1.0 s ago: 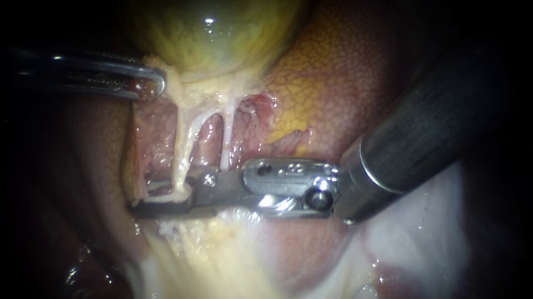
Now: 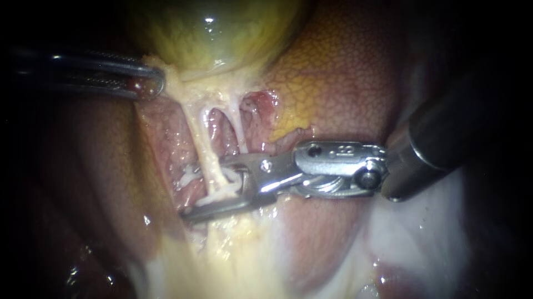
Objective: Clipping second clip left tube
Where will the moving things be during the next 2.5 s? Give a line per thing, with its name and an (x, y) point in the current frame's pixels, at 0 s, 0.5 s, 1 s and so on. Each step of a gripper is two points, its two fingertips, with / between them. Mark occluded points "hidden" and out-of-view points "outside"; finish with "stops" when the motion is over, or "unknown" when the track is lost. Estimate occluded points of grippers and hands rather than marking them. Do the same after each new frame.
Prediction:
white surgical clip: (213, 184) (212, 197) (213, 205) (212, 202) (208, 198) (206, 195)
right gripper: (182, 217)/(177, 179) (191, 234)/(173, 185) (198, 246)/(173, 195) (184, 229)/(173, 204) (176, 219)/(169, 203) (173, 216)/(166, 201)

